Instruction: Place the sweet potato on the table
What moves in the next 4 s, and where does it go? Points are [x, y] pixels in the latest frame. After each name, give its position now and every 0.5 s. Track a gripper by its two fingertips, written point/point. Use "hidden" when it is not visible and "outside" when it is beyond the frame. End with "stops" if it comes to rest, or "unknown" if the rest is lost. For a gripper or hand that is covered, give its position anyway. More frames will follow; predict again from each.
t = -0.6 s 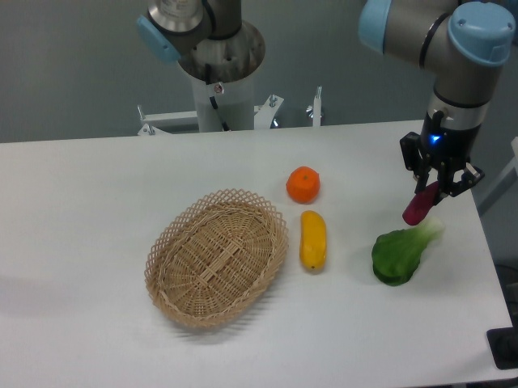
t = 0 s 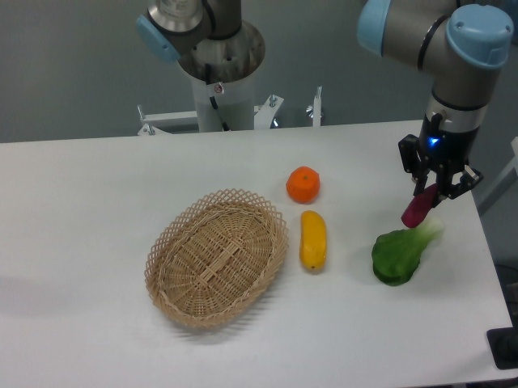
purple sweet potato: [421, 205] [400, 246] [379, 287] [358, 327] [347, 326] [340, 324] [346, 318] stops
black robot gripper: [418, 193]/[438, 201] [396, 234]/[416, 241] [374, 274]/[394, 282] [353, 314]/[372, 322] [343, 313]/[361, 321] [334, 310]/[358, 321] [341, 298]/[386, 320] [381, 272]/[435, 293] [415, 231]/[471, 253]

